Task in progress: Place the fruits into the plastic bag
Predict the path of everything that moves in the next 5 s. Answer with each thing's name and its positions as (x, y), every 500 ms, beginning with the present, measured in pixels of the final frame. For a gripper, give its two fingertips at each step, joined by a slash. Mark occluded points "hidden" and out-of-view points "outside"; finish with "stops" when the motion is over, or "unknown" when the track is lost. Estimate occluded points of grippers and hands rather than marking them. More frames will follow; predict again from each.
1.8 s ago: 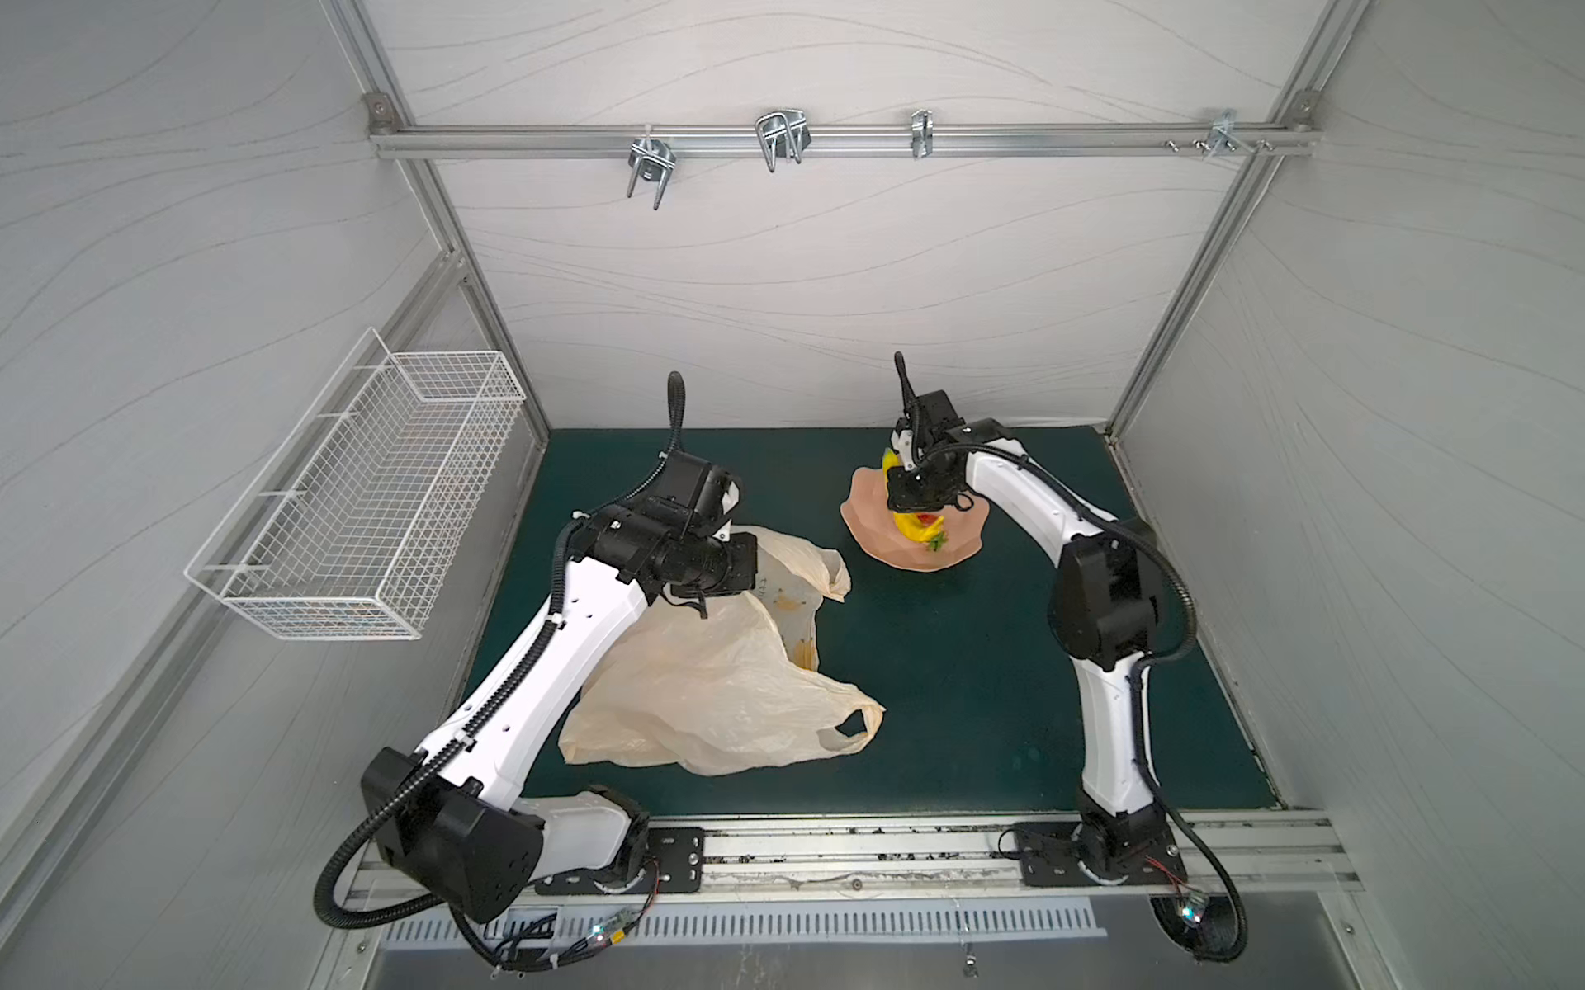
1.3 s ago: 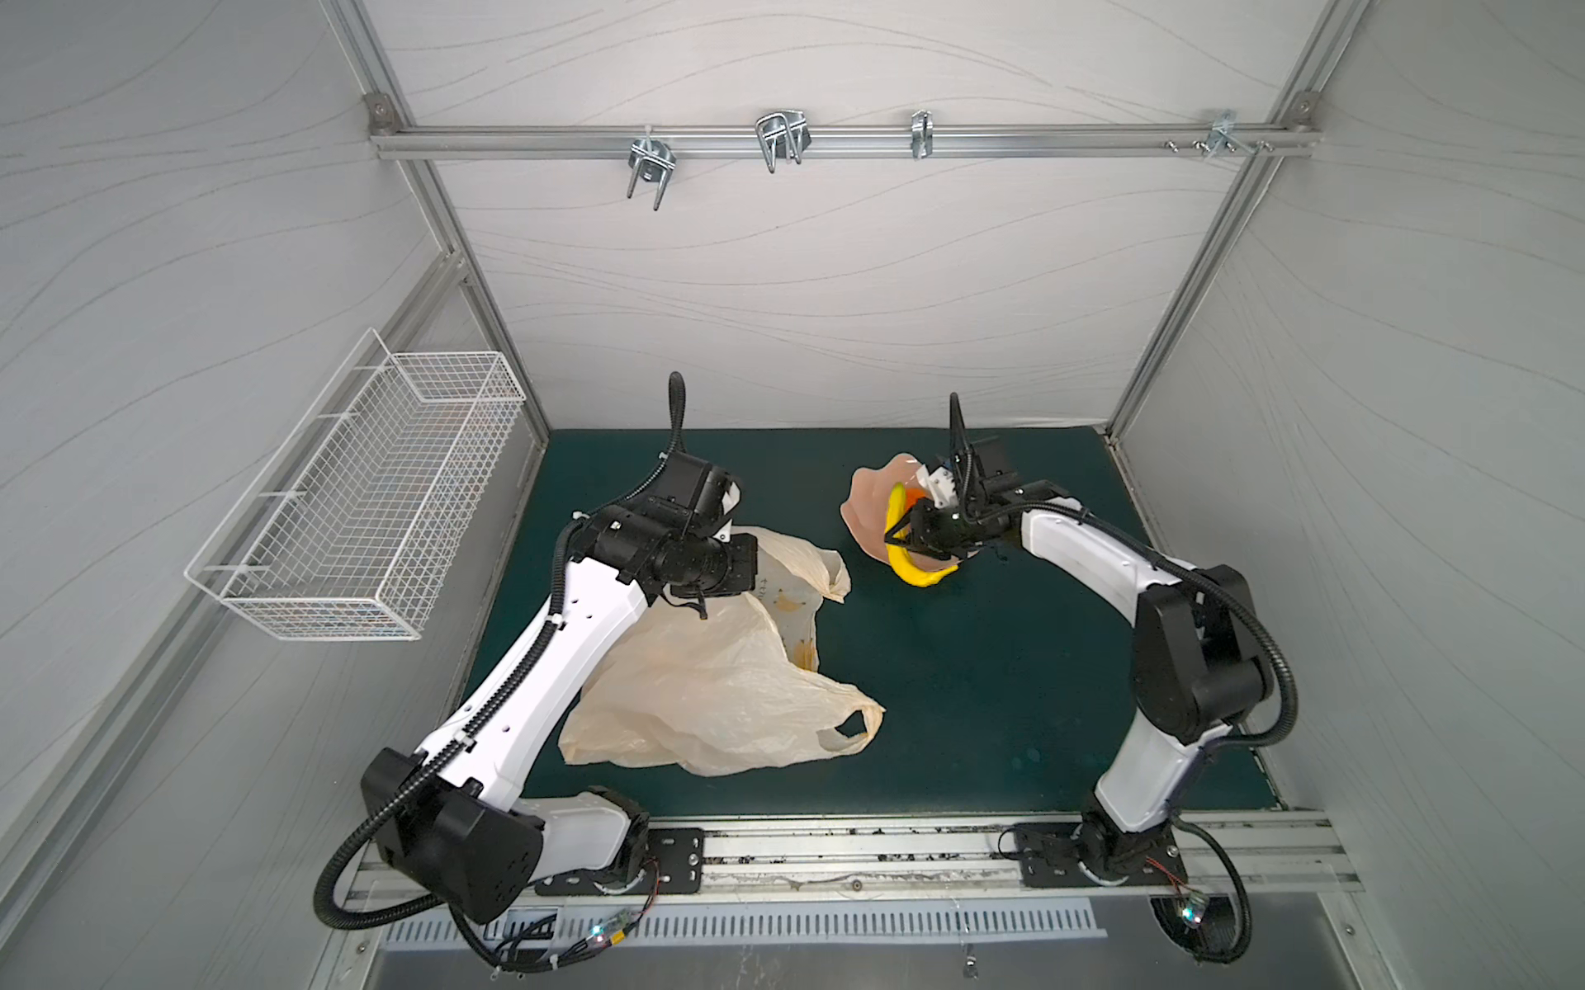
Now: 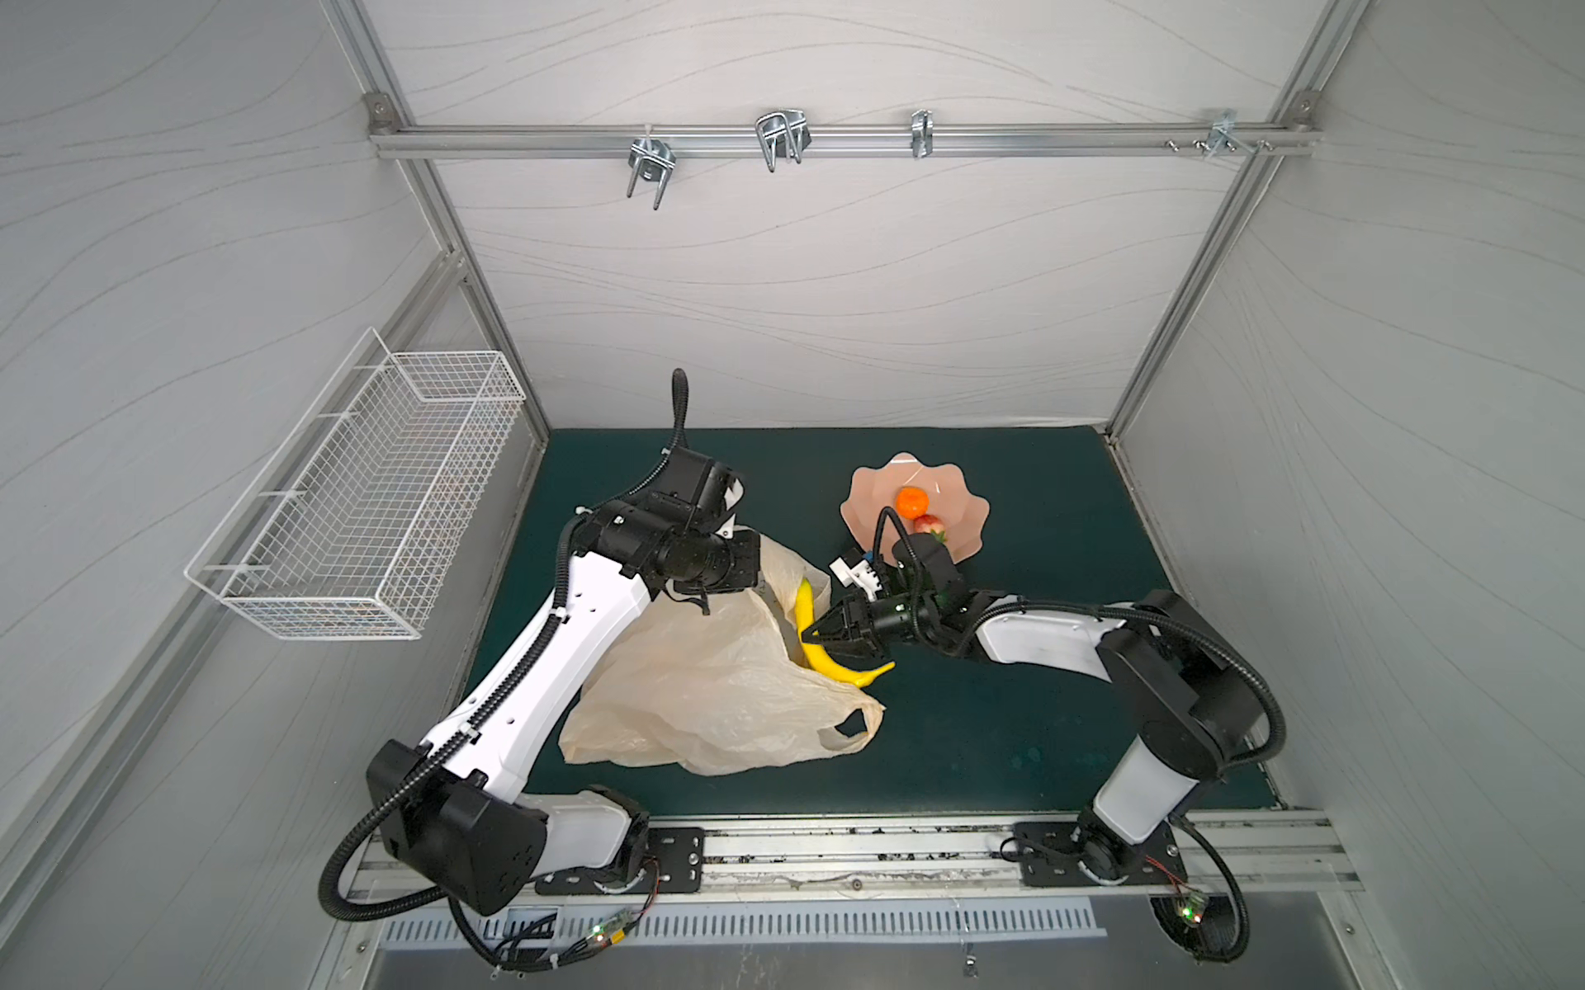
yellow banana: (830, 651) (835, 666) (823, 664) (787, 637) (775, 634) hidden hidden hidden hidden hidden hidden
robot's right gripper: (803, 640)/(810, 648) (807, 663)/(813, 672) (803, 670)/(810, 679) (730, 641)/(737, 652) (676, 645)/(685, 658) (670, 643)/(699, 677) (706, 622)/(738, 659) (752, 616)/(783, 652) (804, 590)/(844, 616) (868, 584)/(918, 603) (896, 532)/(951, 539)

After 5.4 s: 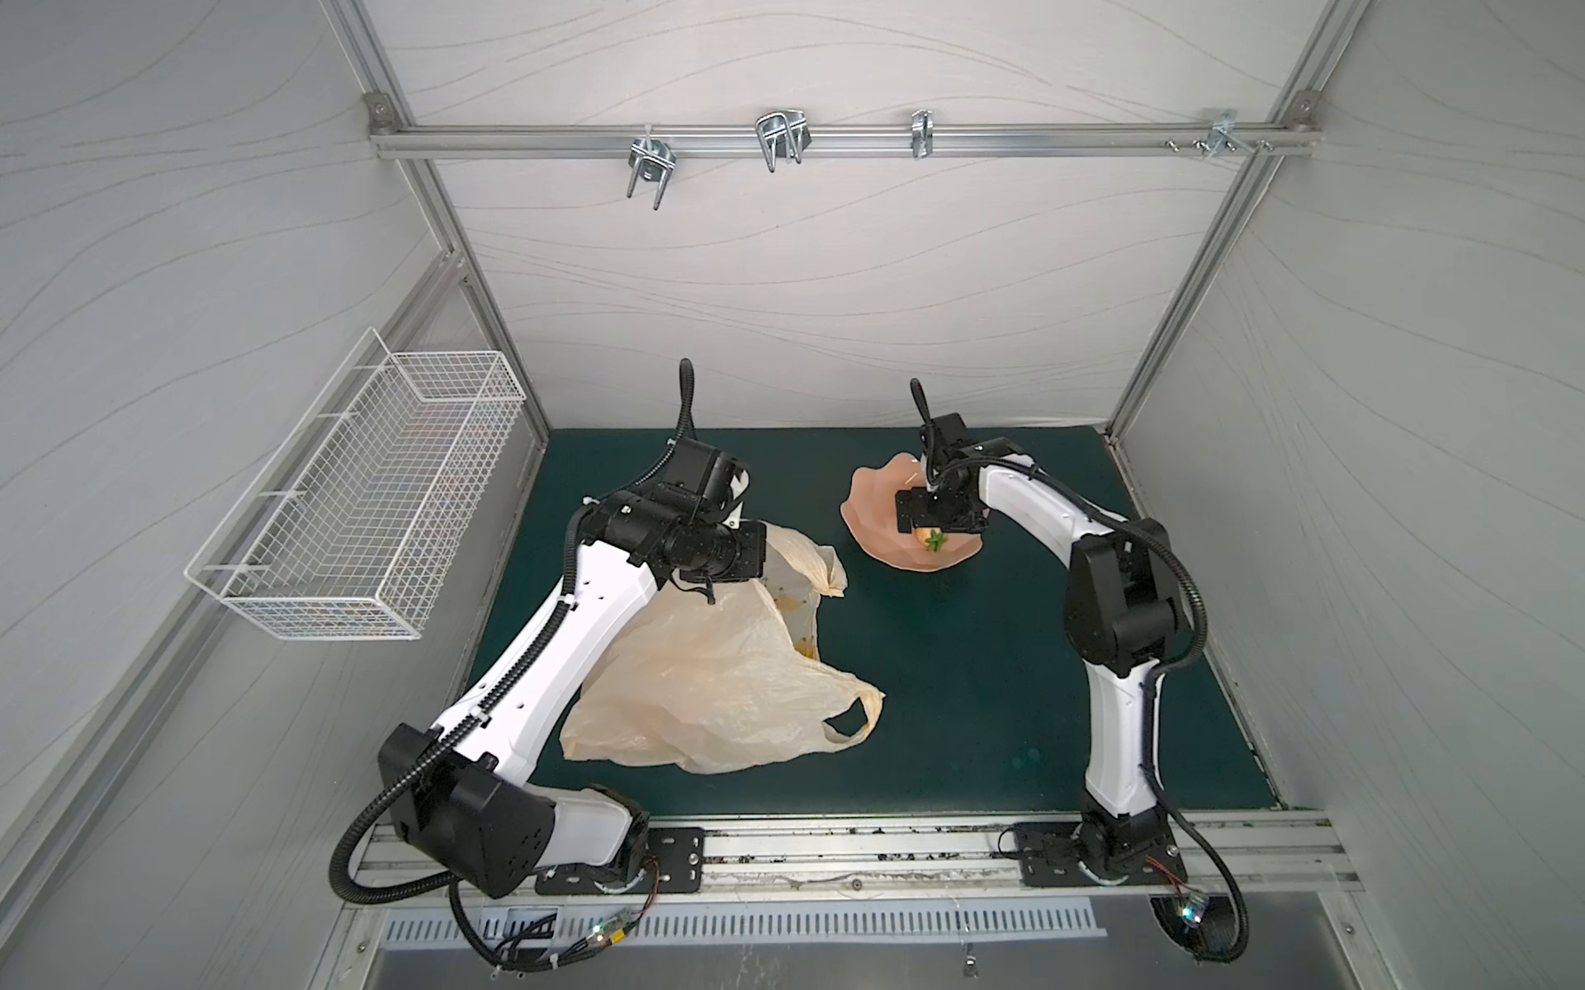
strawberry with green leaves: (929, 532) (929, 532) (929, 532) (929, 532) (924, 507) (919, 562) (879, 603) (827, 636) hidden hidden hidden
robot's right gripper: (901, 526)/(952, 527) (906, 522)/(946, 521) (917, 525)/(941, 524) (916, 520)/(938, 520) (911, 491)/(930, 500) (912, 544)/(927, 559) (895, 610)/(908, 627) (819, 619)/(832, 635) (722, 643)/(735, 661) (689, 650)/(702, 668) (676, 646)/(700, 679)

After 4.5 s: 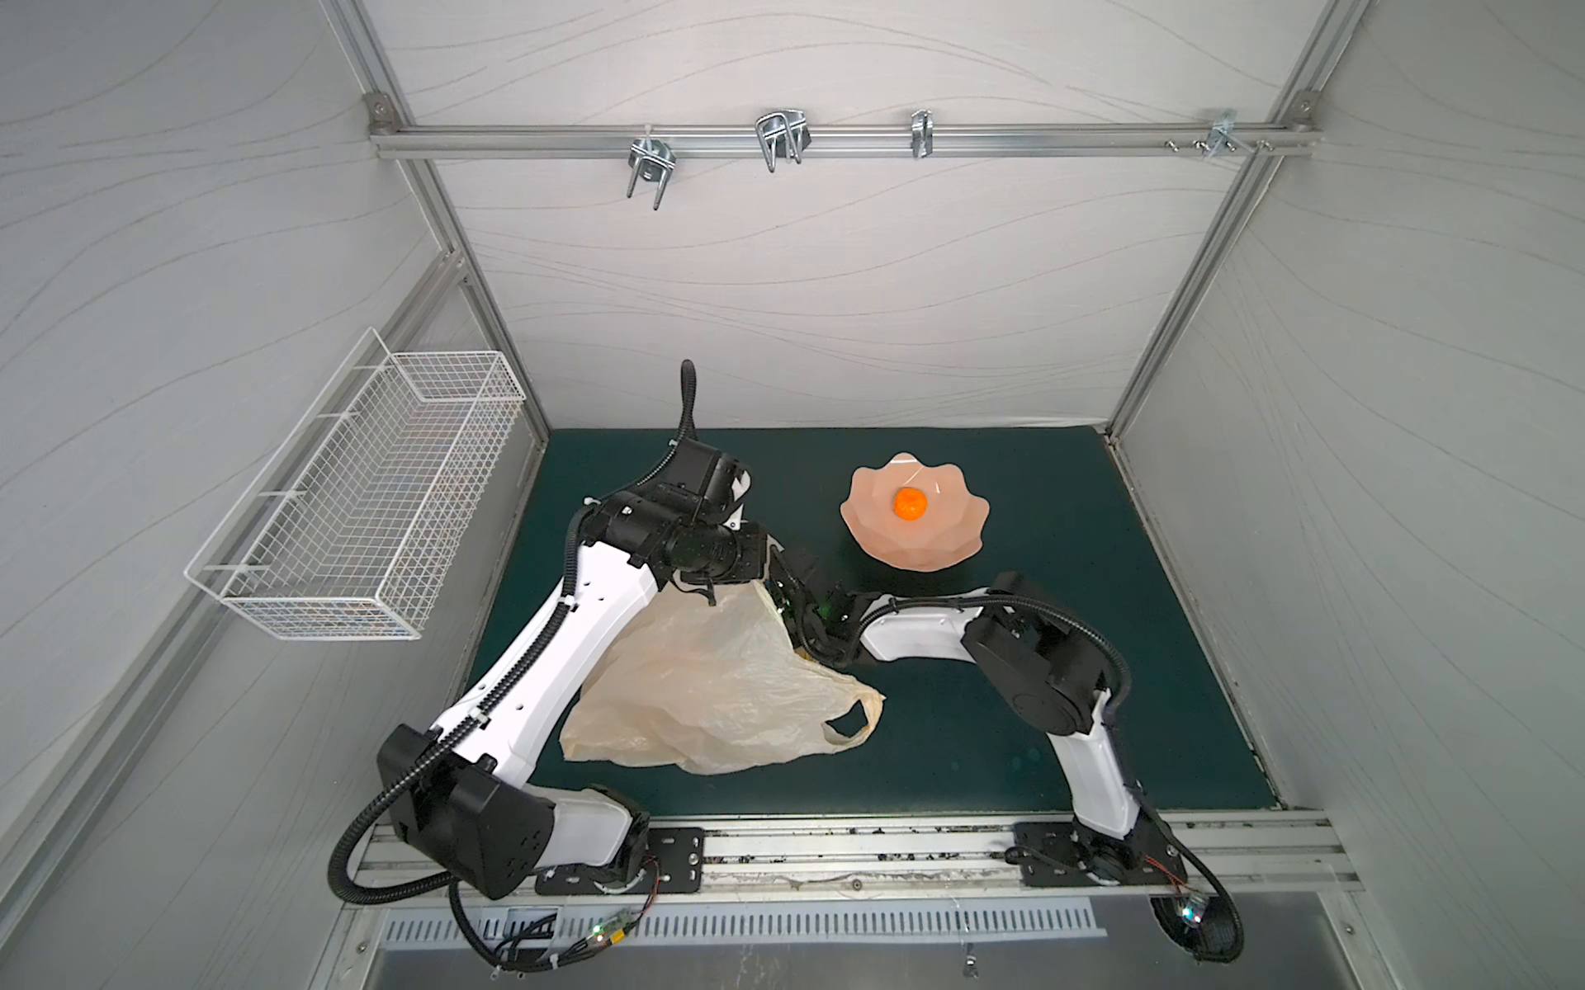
robot's right gripper: (689, 650)/(702, 668) (676, 646)/(700, 679) (687, 640)/(715, 679) (728, 622)/(757, 664) (788, 595)/(820, 639) (847, 576)/(880, 617) (883, 575)/(917, 611) (889, 558)/(927, 588) (896, 524)/(937, 550) (895, 500)/(939, 520) (892, 506)/(936, 523)

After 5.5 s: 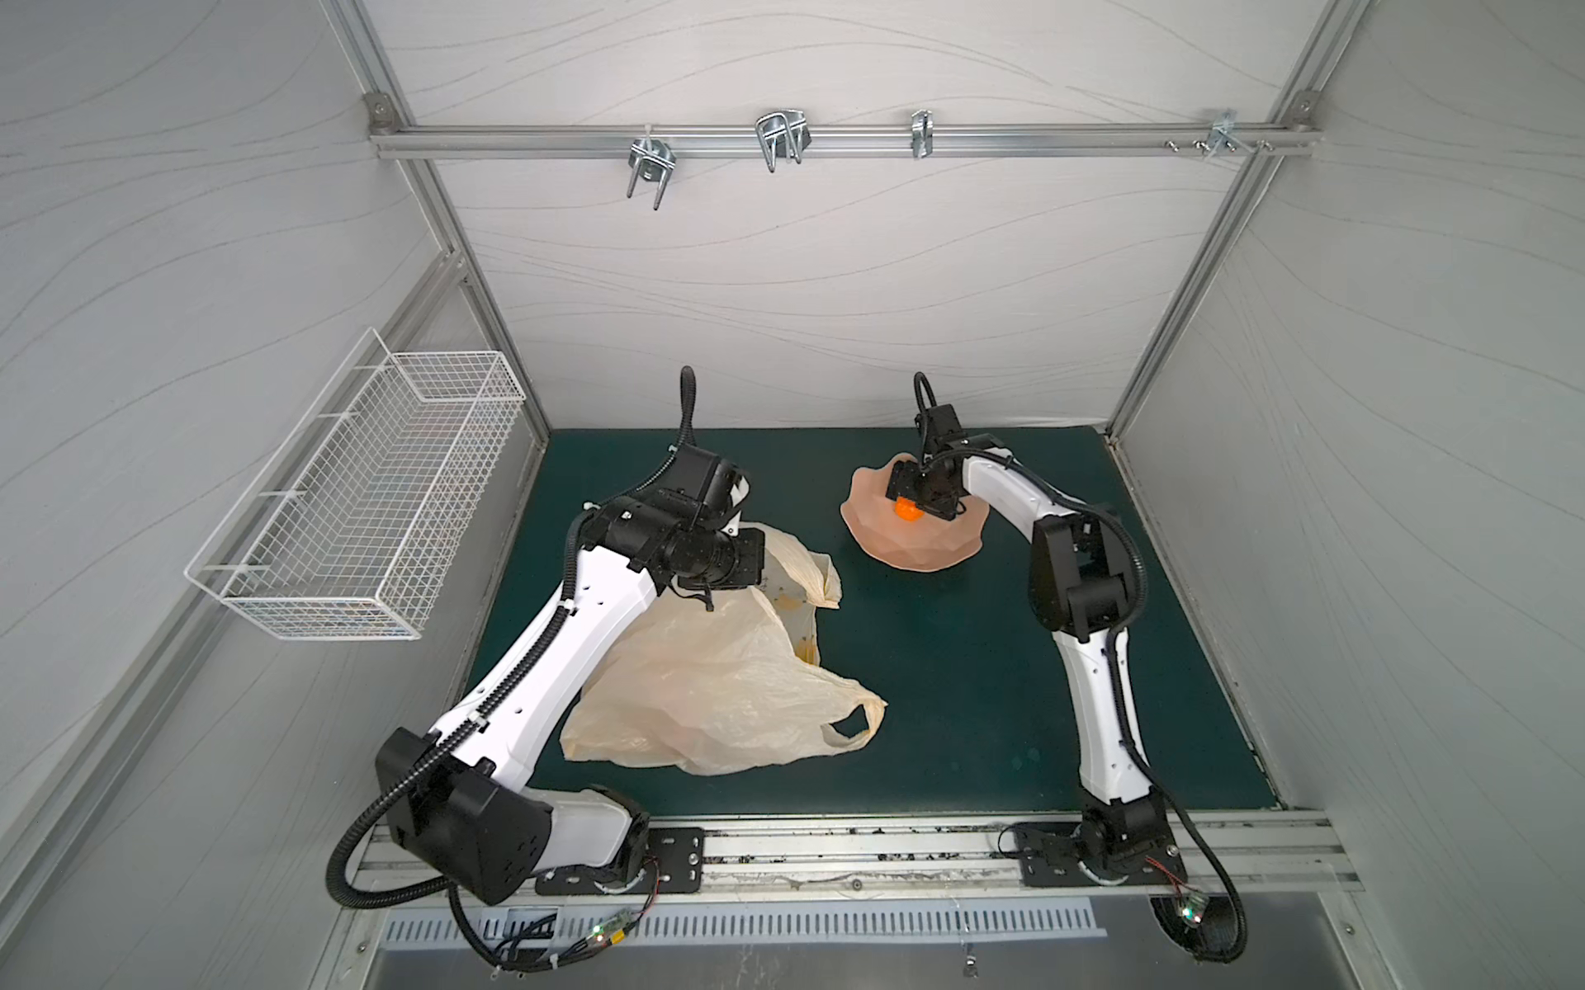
small orange: (909, 502) (910, 505) (912, 508) (917, 513) (919, 535) (917, 589) (915, 623) hidden hidden hidden hidden
robot's right gripper: (890, 493)/(928, 508) (899, 496)/(923, 505) (902, 502)/(927, 511) (906, 500)/(931, 510) (906, 515)/(929, 530) (907, 559)/(925, 579) (903, 607)/(919, 631) (849, 611)/(863, 634) (739, 614)/(754, 638) (696, 637)/(713, 663) (702, 630)/(731, 673)

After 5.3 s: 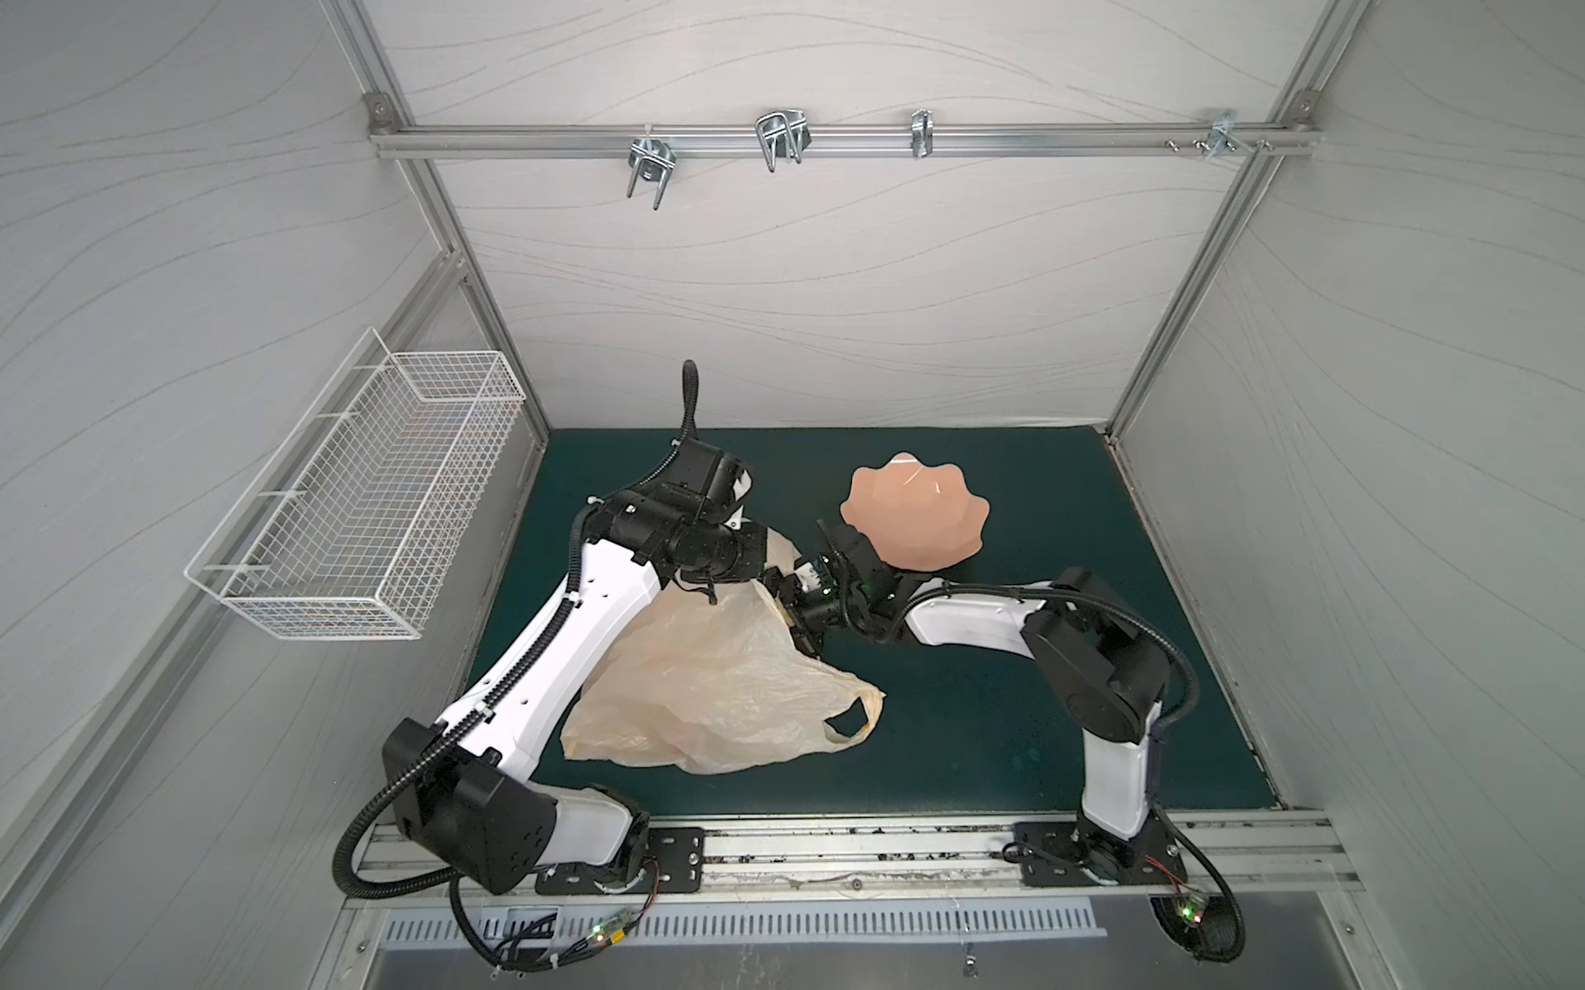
cream plastic bag: (718, 661) (718, 661) (718, 661) (718, 660) (718, 658) (721, 656) (727, 660) (732, 655) (737, 651) (738, 651) (749, 643)
robot's left gripper: (756, 563)/(758, 563) (756, 563)/(758, 563) (757, 563)/(759, 563) (759, 564)/(761, 564) (759, 566)/(761, 566) (760, 566)/(761, 566) (772, 536)/(817, 544) (876, 609)/(904, 661) (877, 684)/(888, 743) (873, 711)/(878, 768) (855, 747)/(855, 754)
robot's right gripper: (729, 610)/(760, 656) (789, 589)/(825, 627) (793, 597)/(840, 589) (767, 632)/(814, 603) (789, 546)/(814, 534) (815, 539)/(827, 533) (829, 545)/(831, 544) (827, 536)/(828, 536) stops

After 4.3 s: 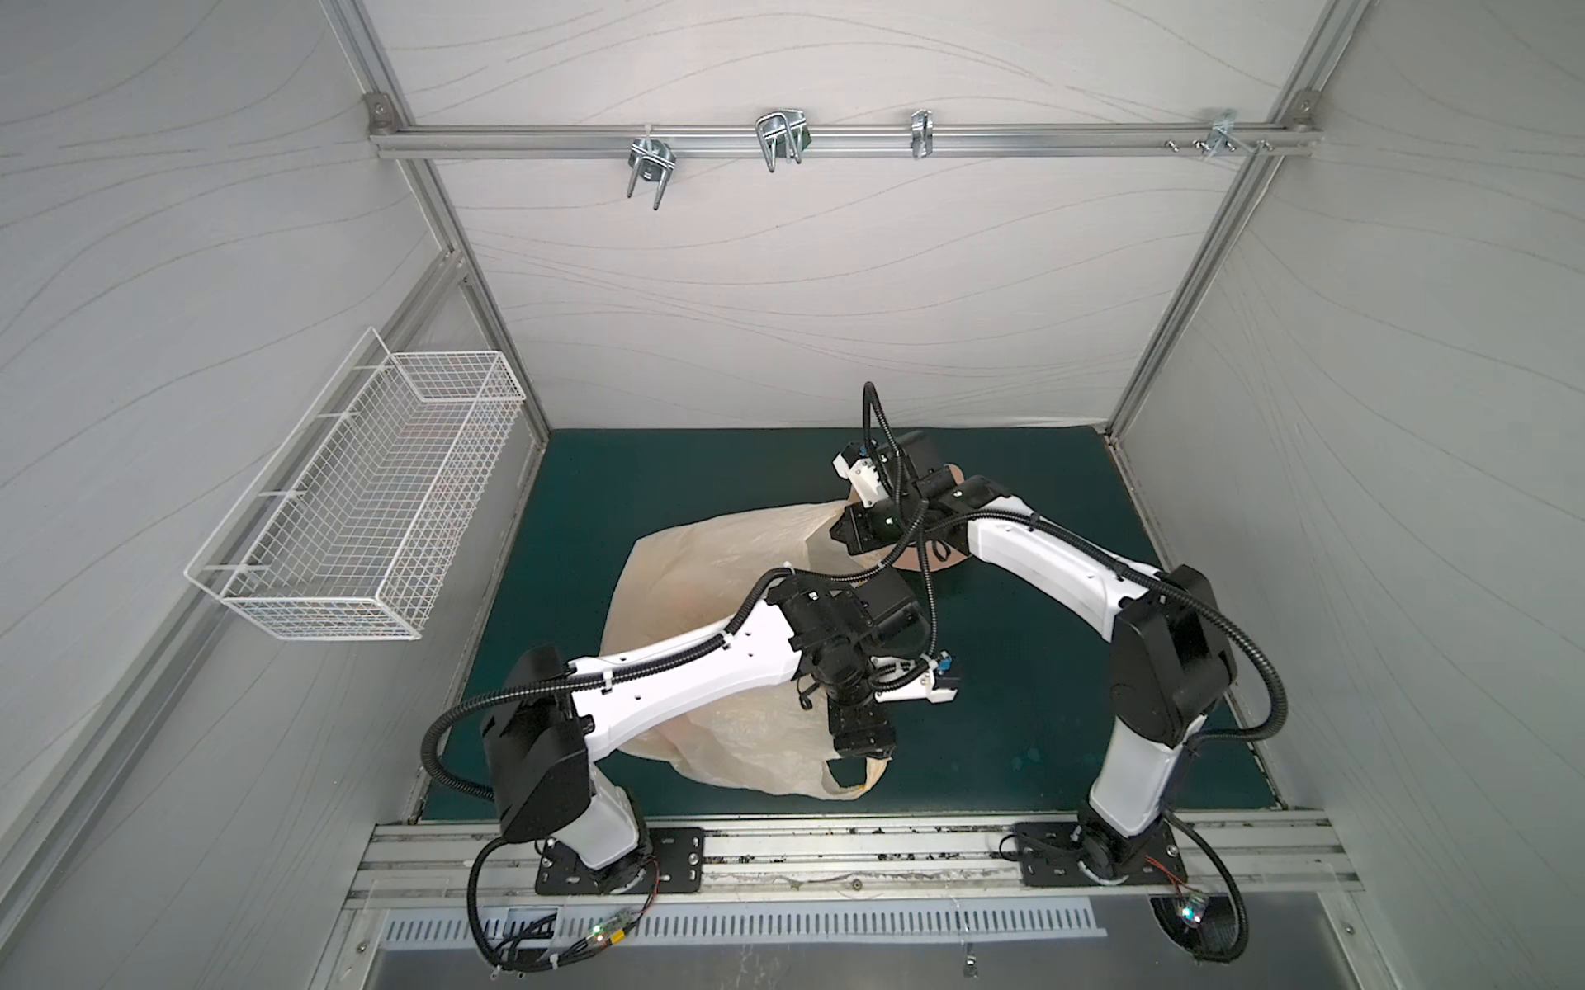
cream plastic bag: (738, 651) (738, 651) (765, 631) (791, 610) (820, 588) (857, 556) (894, 524) (878, 493) (835, 517) (842, 527) (763, 567)
pink scalloped bowl: (914, 515) (914, 515) (915, 515) (916, 515) (916, 515) hidden hidden (944, 527) stops
robot's left gripper: (878, 699)/(884, 757) (858, 734)/(860, 769) (856, 744)/(856, 746) (859, 722)/(859, 724) (868, 633)/(869, 635) (802, 500)/(804, 502) (749, 394)/(750, 396) (716, 386)/(718, 387) (696, 420)/(698, 421) (658, 418)/(713, 440) (614, 414)/(691, 435)
robot's right gripper: (830, 535)/(831, 535) (827, 531)/(828, 531) (830, 528)/(831, 528) (848, 509)/(849, 509) (912, 496)/(913, 496) (992, 451)/(993, 452) (1056, 432)/(1056, 434) (993, 413)/(993, 414) (952, 419)/(953, 420) (953, 384)/(963, 438) (1063, 366)/(1070, 423)

